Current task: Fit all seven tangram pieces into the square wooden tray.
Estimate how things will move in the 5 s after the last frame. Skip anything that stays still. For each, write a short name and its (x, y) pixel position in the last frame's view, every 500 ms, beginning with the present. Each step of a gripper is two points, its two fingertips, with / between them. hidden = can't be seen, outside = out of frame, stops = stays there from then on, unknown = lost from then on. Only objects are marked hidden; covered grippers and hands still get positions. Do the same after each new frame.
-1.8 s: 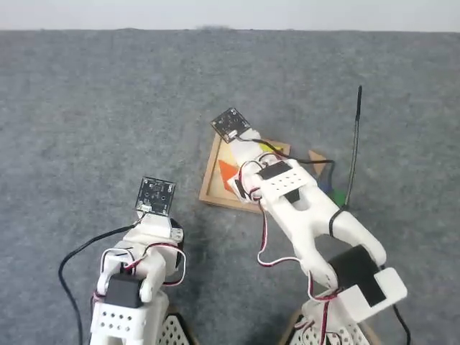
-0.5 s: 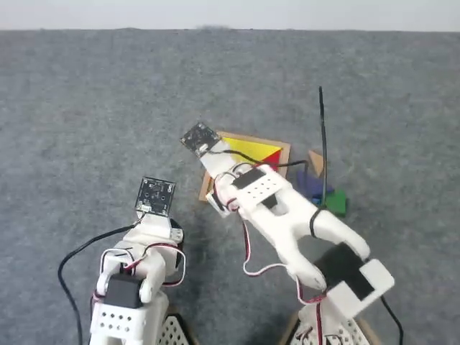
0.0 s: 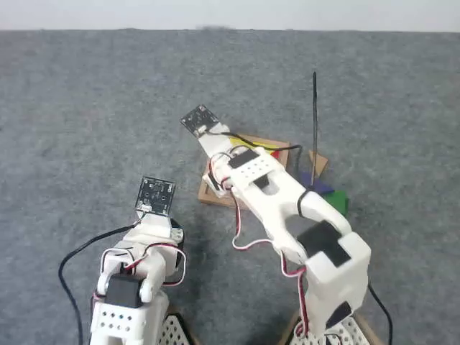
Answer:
right gripper: (222, 170)/(227, 166) (222, 167)/(227, 163) (239, 166)/(245, 162) (306, 172)/(316, 168) (303, 165)/(318, 159) (306, 163)/(323, 156) (308, 164)/(325, 158) (308, 165)/(324, 158) (310, 162)/(325, 157) (281, 164)/(295, 158) (252, 166)/(266, 159)

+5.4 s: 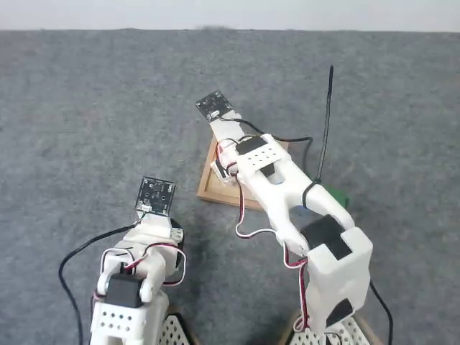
right gripper: (229, 167)/(242, 160) (233, 167)/(246, 160) (234, 173)/(247, 165) (237, 171)/(252, 163) (276, 177)/(292, 169) (322, 198)/(341, 194) (325, 204)/(349, 201) stops

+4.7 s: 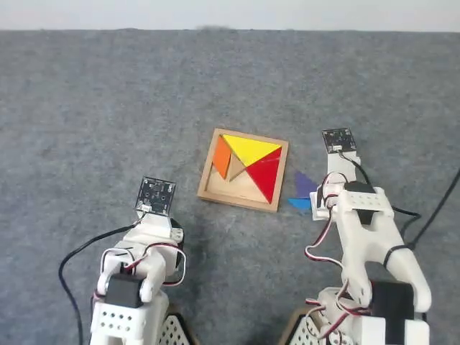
green square: hidden hidden hidden hidden hidden (339, 206) (340, 204) hidden (249, 180) hidden (241, 184)
right gripper: (324, 204)/(348, 202) (324, 204)/(348, 202) (323, 205)/(347, 203) (336, 205)/(360, 204) (326, 192)/(351, 188) (328, 205)/(351, 200) (330, 204)/(351, 199) (290, 179)/(311, 170) (239, 185)/(258, 173) (229, 187)/(248, 175) (227, 182)/(246, 170)

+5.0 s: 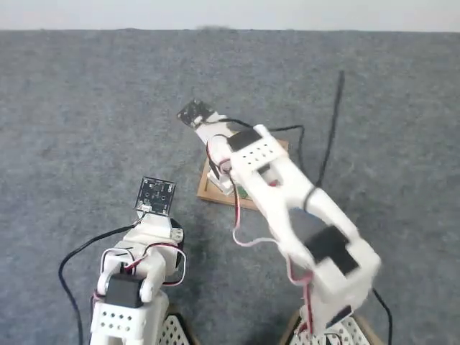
right gripper: (227, 182)/(246, 170) (249, 179)/(259, 172) (247, 181)/(254, 176) (231, 178)/(238, 173) (232, 180)/(238, 176) (238, 181)/(244, 177) (247, 187)/(253, 183) (259, 186)/(266, 182) (272, 183)/(280, 178) (284, 181)/(294, 177) (294, 183)/(308, 178)

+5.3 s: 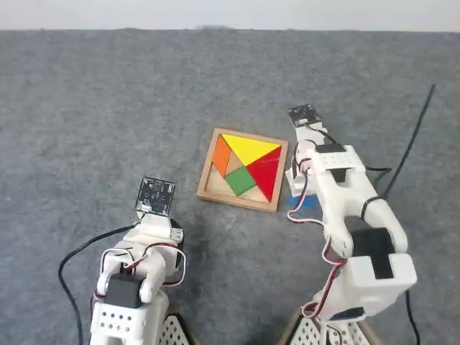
purple triangle: hidden hidden hidden (234, 180) hidden (235, 171) hidden hidden (241, 167) hidden hidden
right gripper: (300, 185)/(317, 179) (301, 185)/(316, 180) (267, 175)/(281, 168) (231, 187)/(243, 178) (224, 177)/(236, 168) (231, 172)/(244, 164) (236, 170)/(250, 162) (242, 168)/(257, 160) (256, 167)/(268, 161) (248, 166)/(257, 161) (242, 164)/(250, 159)

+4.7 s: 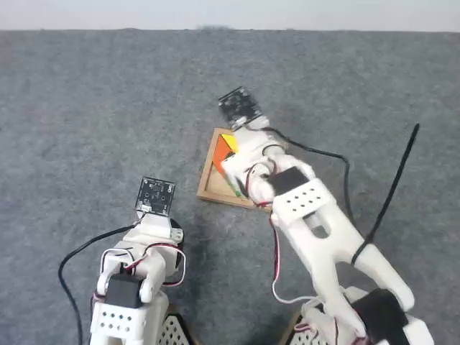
purple triangle: hidden hidden hidden (241, 167) hidden hidden hidden (224, 181) (225, 181) (225, 181) (221, 178)
right gripper: (240, 164)/(248, 159) (244, 164)/(251, 159) (238, 173)/(244, 168) (241, 177)/(247, 172) (233, 180)/(239, 175) (226, 183)/(232, 178) (224, 183)/(230, 178) (225, 182)/(231, 177) (238, 174)/(243, 170) (244, 174)/(249, 170) (242, 185)/(248, 180)

